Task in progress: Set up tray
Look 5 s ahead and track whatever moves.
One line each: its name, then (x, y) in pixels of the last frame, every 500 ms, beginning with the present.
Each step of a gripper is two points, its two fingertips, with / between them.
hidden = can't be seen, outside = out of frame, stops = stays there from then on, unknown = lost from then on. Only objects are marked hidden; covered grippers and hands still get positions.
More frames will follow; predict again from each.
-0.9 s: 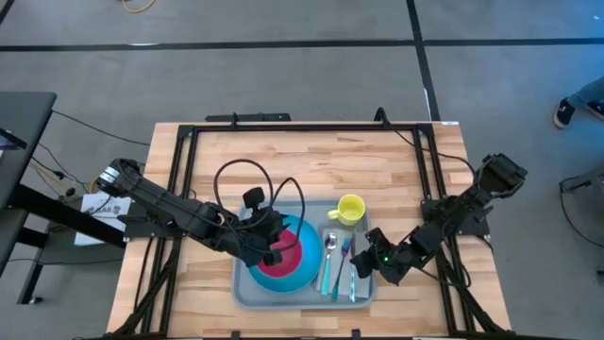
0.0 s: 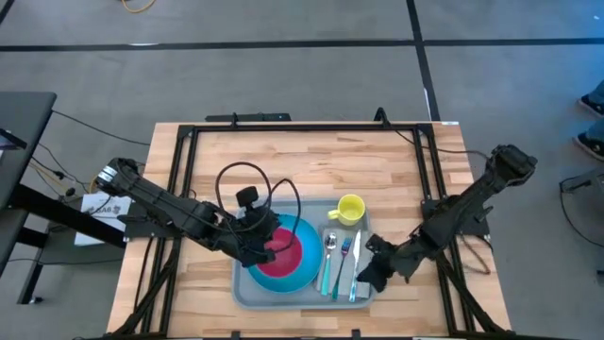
robot's left gripper: (282, 216)/(284, 222) (228, 177)/(231, 183) (235, 211)/(236, 217) (235, 217)/(234, 223) (238, 201)/(238, 207) (240, 188)/(241, 194) (232, 189)/(232, 194) (236, 193)/(237, 198) stops
robot's right gripper: (356, 281)/(358, 278) (379, 236)/(379, 233) (380, 234)/(380, 231) (394, 243)/(392, 240) (393, 234)/(392, 232) (390, 234)/(389, 232) (387, 228)/(386, 226) stops

